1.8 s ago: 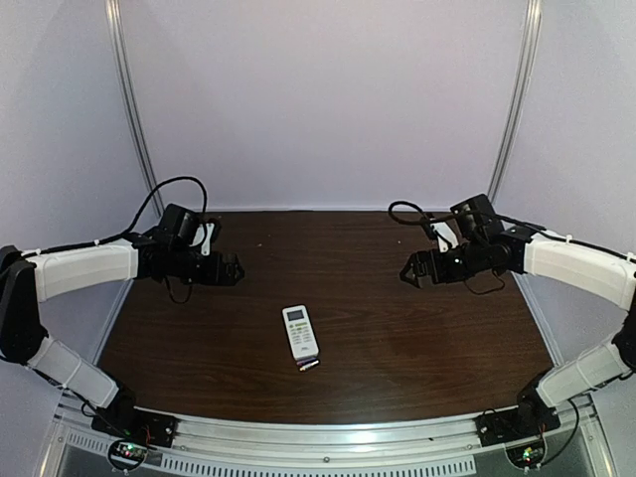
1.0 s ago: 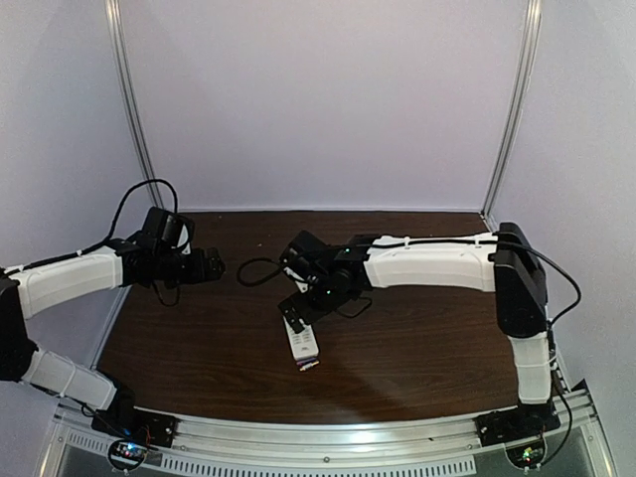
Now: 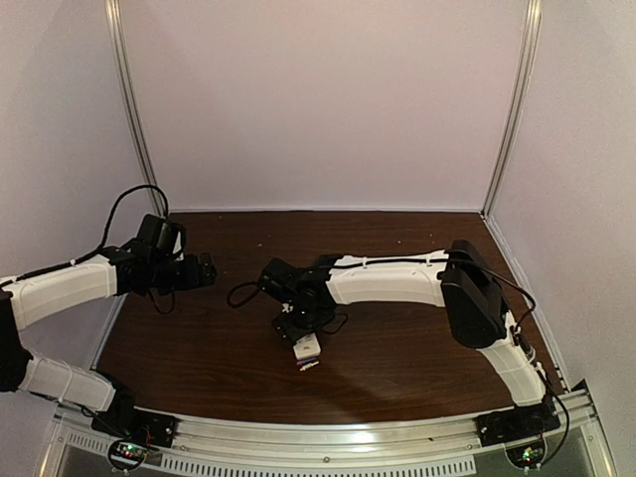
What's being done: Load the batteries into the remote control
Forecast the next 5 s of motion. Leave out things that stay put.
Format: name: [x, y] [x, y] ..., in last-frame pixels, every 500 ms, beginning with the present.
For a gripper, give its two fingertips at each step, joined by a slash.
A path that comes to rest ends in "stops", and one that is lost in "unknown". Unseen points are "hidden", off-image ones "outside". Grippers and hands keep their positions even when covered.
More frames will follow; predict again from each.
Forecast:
white remote control: [301, 333] [325, 314] [345, 291] [337, 249] [334, 227] [335, 227] [330, 224] [315, 216] [309, 218] [328, 235] [333, 248]
robot's left gripper: [182, 280]/[215, 272] [180, 280]/[214, 272] [196, 266]/[225, 261] [250, 256]/[275, 267] [298, 242]/[325, 254] [316, 238]/[333, 244] [328, 242]/[336, 244] [310, 236]/[315, 239] [290, 231]/[295, 237] [302, 239]/[307, 246] [309, 246]/[312, 253]
robot's right gripper: [289, 337]/[314, 321] [309, 320]/[329, 310] [332, 290]/[352, 283] [329, 219]/[349, 223] [322, 220]/[342, 227] [324, 219]/[344, 226] [326, 218]/[347, 226] [363, 183]/[396, 199] [374, 202]/[398, 216] [349, 232]/[368, 250] [347, 246]/[358, 266]

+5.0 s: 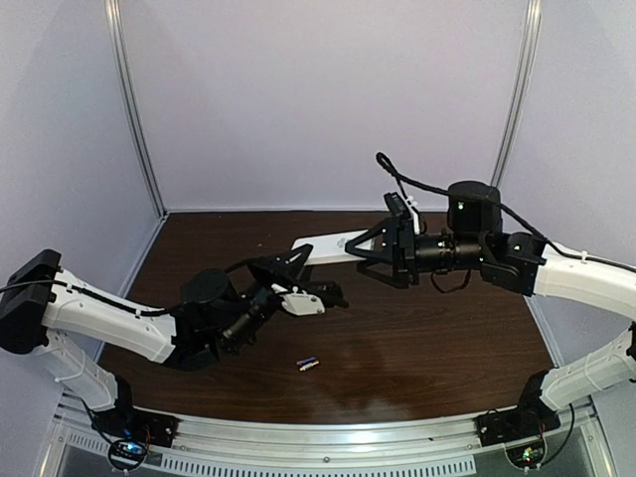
white remote control: [333, 248] [340, 257] [348, 256] [372, 235] [381, 231] [374, 240] [368, 246] stops
white battery cover: [303, 251] [309, 256] [316, 254] [341, 231] [350, 226] [344, 236] [337, 244] stops
robot's left gripper: [310, 247]/[313, 253] [319, 255]/[320, 260] [320, 252]/[325, 267] [301, 240]/[318, 272] [281, 200]/[304, 226] [318, 235]/[329, 244] [332, 237]/[340, 241] [336, 241]/[344, 243] [335, 242]/[340, 243] [333, 241]/[341, 244] [337, 246]/[343, 247]
robot's right gripper: [346, 247]/[358, 267] [352, 256]/[360, 270] [355, 255]/[357, 260] [383, 231]/[384, 235] [393, 234]/[394, 236] [387, 236]/[388, 239] [378, 246]/[379, 249] stops

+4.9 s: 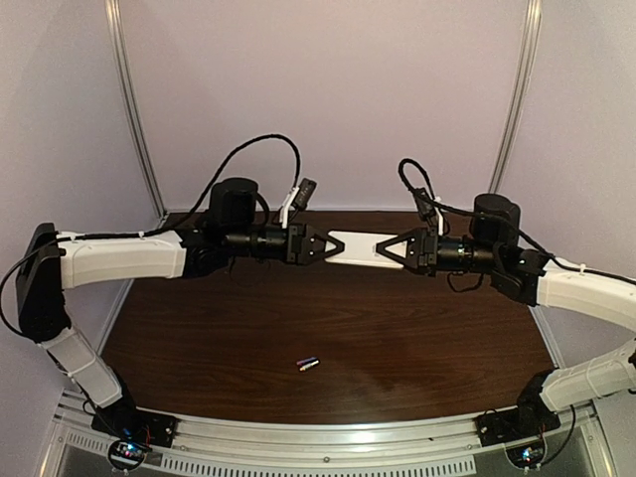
white remote control: [367, 249] [366, 249] [369, 247] [370, 247] [370, 250] [371, 249] [373, 248] [374, 250] [375, 250] [383, 251] [395, 254]
robot's left gripper: [335, 246]/[342, 247] [338, 246]/[341, 246] [338, 244]/[342, 244] [337, 243]/[341, 243] [335, 246]/[338, 246] [327, 246]/[334, 246] [328, 247]/[335, 248] [333, 249]/[335, 249] [335, 248]/[336, 248] [337, 244]/[337, 244] [304, 228]/[304, 228]
robot's right gripper: [377, 248]/[378, 250] [377, 248]/[378, 249] [380, 245]/[381, 247] [381, 245]/[382, 247] [382, 248]/[383, 249] [384, 247]/[385, 249] [384, 246]/[385, 249] [384, 249]/[385, 251] [385, 248]/[387, 250] [389, 247]/[391, 249] [415, 247]/[417, 250]

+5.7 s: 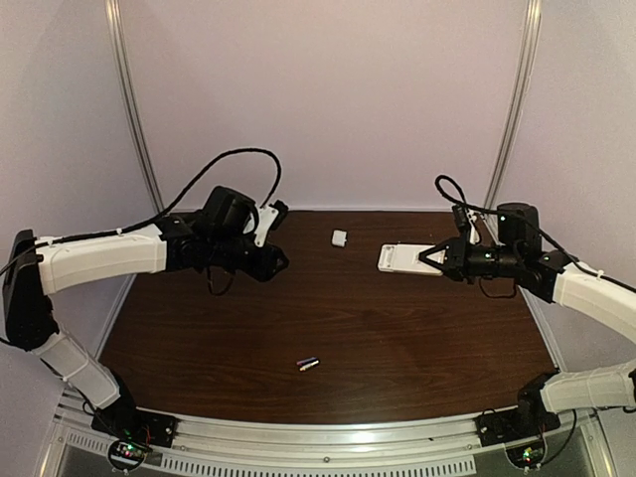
white remote control: [413, 259] [411, 275] [392, 297] [378, 309] [374, 307] [371, 289] [366, 255] [364, 242] [365, 238] [375, 251] [392, 284]
robot's left gripper: [275, 257]/[287, 264] [277, 287]/[292, 299] [321, 274]/[328, 289] [344, 303]/[341, 314] [346, 310]/[346, 312] [345, 294]/[344, 296] [341, 263]/[341, 263] [339, 255]/[338, 255] [340, 253]/[339, 252] [298, 222]/[305, 230] [283, 297]/[293, 306]
robot's right gripper: [420, 256]/[423, 259] [419, 272]/[421, 274] [403, 295]/[404, 296] [387, 305]/[387, 304] [385, 304]/[385, 303] [389, 266]/[390, 264] [391, 242]/[392, 245] [373, 234]/[372, 237] [369, 232]/[368, 233] [382, 241]/[382, 243] [398, 280]/[400, 281]

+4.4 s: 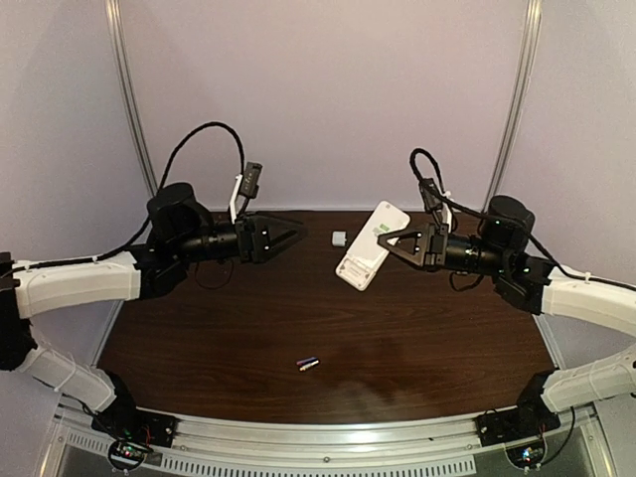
white remote control: [373, 245] [390, 282] [402, 298] [408, 295] [411, 296] [414, 297] [415, 298] [416, 300] [417, 301] [422, 300] [424, 300]
silver battery: [309, 366] [309, 366] [309, 366] [309, 366] [309, 366] [309, 366] [312, 370] [318, 379] [323, 387] [327, 393] [330, 397]
robot's left gripper: [303, 226]/[307, 232] [283, 283]/[293, 292] [292, 340]/[298, 348] [303, 346]/[308, 354] [306, 350]/[309, 356] [308, 354]/[311, 359] [307, 359]/[309, 364] [303, 353]/[305, 355] [321, 356]/[323, 359] [326, 390]/[326, 393] [325, 399]/[326, 402]
robot's right gripper: [378, 240]/[379, 241] [395, 275]/[397, 277] [405, 292]/[408, 293] [411, 290]/[413, 291] [414, 289]/[416, 290] [416, 289]/[419, 291] [418, 291]/[420, 293] [418, 290]/[420, 292] [420, 295]/[422, 297] [426, 293]/[428, 295] [428, 293]/[430, 295]

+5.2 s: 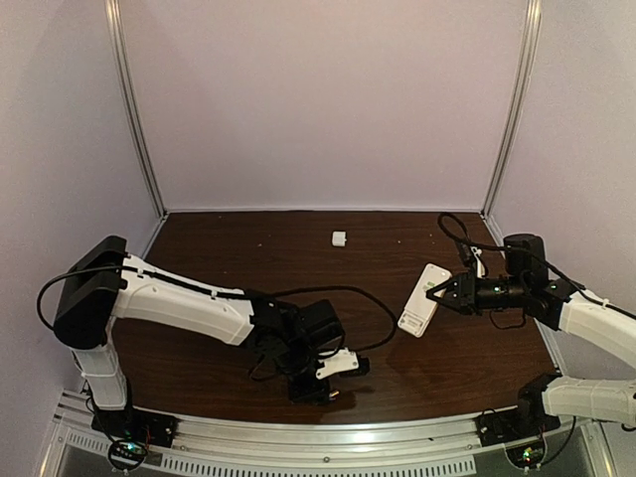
white remote control: [424, 300] [416, 304] [407, 310] [392, 319] [381, 324] [381, 325] [381, 327] [385, 327] [399, 318] [403, 319] [405, 318]
purple battery: hidden hidden [376, 333] [376, 341] [379, 351] [376, 351] [368, 367] [350, 409] [335, 409] [331, 408] [329, 407]
robot's left gripper: [325, 400]/[326, 403] [336, 386]/[336, 390] [369, 334]/[369, 338] [376, 339]/[376, 344] [379, 351]/[378, 355] [374, 350]/[374, 353] [372, 348]/[371, 354] [367, 353]/[365, 364] [347, 377]/[338, 401] [330, 395]/[326, 412] [321, 401]/[323, 408]
robot's right gripper: [428, 294]/[430, 296] [427, 295]/[429, 297] [412, 302]/[413, 304] [390, 319]/[391, 321] [382, 317]/[384, 320] [382, 318]/[384, 320] [383, 319]/[384, 321] [382, 322]/[384, 324] [402, 312]/[405, 314] [407, 312]/[410, 314] [408, 311]/[411, 313]

